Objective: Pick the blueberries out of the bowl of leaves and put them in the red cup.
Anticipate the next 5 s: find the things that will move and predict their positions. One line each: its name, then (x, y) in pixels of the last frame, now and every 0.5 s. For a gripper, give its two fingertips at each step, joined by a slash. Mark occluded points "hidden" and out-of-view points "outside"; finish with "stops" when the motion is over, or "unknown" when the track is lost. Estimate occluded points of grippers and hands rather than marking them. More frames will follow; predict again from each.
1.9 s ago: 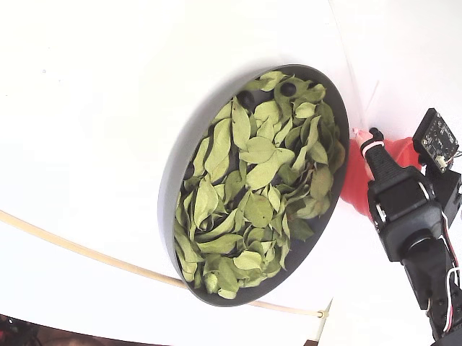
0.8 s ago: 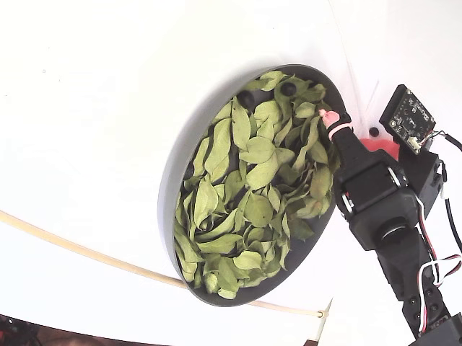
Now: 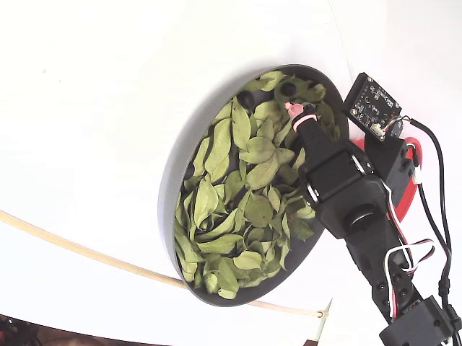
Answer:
gripper: (311, 123)/(305, 115) (309, 116)/(303, 107) (307, 110)/(302, 101) (306, 104)/(300, 95) (300, 99)/(295, 90) (297, 96)/(292, 86) (298, 93)/(293, 83) (300, 95)/(297, 89) (300, 95)/(299, 92) (296, 98)/(294, 95) (296, 99)/(291, 90)

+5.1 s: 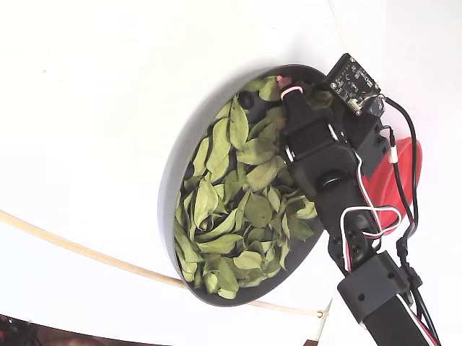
gripper: (300, 99)/(295, 90) (304, 104)/(300, 95) (312, 102)/(308, 91) (324, 102)/(321, 91) (325, 108)/(322, 97) (317, 108)/(314, 98) (310, 107)/(306, 98) (311, 106)/(309, 100) (307, 104)/(306, 102) (306, 106)/(306, 105) (307, 107)/(307, 106)

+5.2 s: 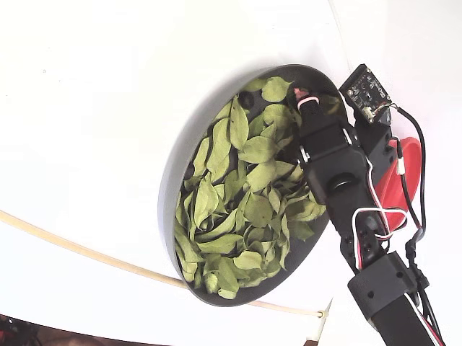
gripper: (314, 105)/(314, 104) (314, 110)/(314, 109) (324, 121)/(324, 120) (337, 132)/(337, 131) (354, 148)/(354, 147) (375, 164)/(375, 163) (396, 177)/(396, 176) (403, 196)/(403, 194) (427, 203)/(427, 202) (414, 204)/(413, 203) (412, 204)/(411, 195)

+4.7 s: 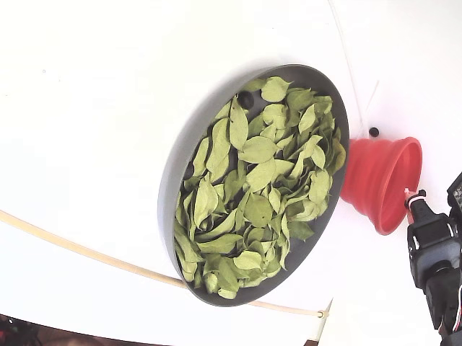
gripper: (411, 206)/(411, 204) (412, 203)/(410, 194) (411, 191)/(410, 182) (403, 183)/(402, 174) (388, 177)/(387, 169) (383, 170)/(381, 162) (368, 162)/(365, 154) (347, 154)/(343, 146) (336, 145)/(332, 137) (303, 142)/(297, 135) (280, 144)/(273, 137)

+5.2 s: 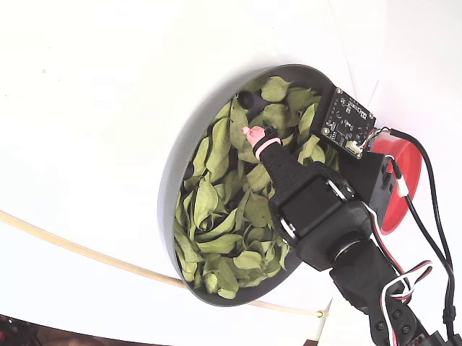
gripper: (271, 146)/(264, 138) (273, 132)/(266, 124) (271, 123)/(265, 114) (267, 116)/(261, 107) (267, 107)/(261, 98) (263, 105)/(257, 97) (258, 106)/(251, 97) (256, 107)/(250, 98) (257, 105)/(254, 100) (258, 106)/(255, 102) (262, 116)/(260, 112)

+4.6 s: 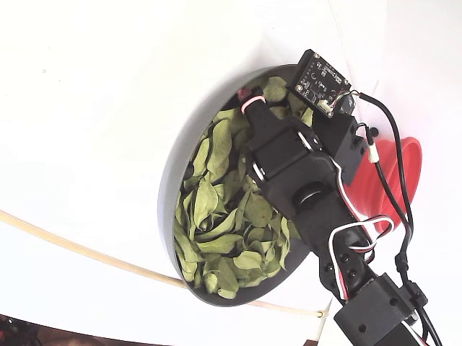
gripper: (261, 106)/(258, 102) (270, 114)/(267, 110) (277, 122)/(274, 119) (318, 131)/(316, 127) (334, 150)/(332, 146) (361, 163)/(359, 159) (359, 176)/(358, 173) (376, 187)/(375, 183) (389, 194)/(388, 190) (419, 199)/(419, 195) (423, 205)/(423, 202)

